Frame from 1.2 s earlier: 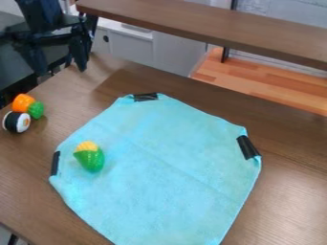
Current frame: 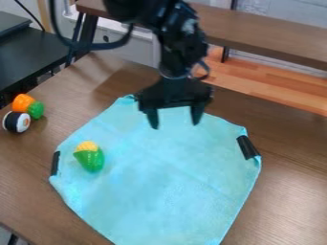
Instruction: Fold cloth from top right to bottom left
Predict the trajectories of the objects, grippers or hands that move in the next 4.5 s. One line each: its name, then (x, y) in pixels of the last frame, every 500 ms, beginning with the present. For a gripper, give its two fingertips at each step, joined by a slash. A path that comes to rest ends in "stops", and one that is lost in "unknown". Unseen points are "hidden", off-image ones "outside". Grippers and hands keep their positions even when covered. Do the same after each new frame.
light blue cloth: (158, 171) (158, 171) (158, 171) (158, 171) (158, 171) (156, 171) (147, 172) (130, 173) (108, 164) (96, 168)
black robot gripper: (155, 129)/(195, 125) (188, 135)/(227, 131) (222, 142)/(258, 136) (239, 148)/(264, 144) (244, 154)/(253, 153) (238, 142)/(245, 140) (203, 128)/(210, 126) (127, 120)/(135, 117) (74, 118)/(82, 114) (38, 127)/(63, 119)

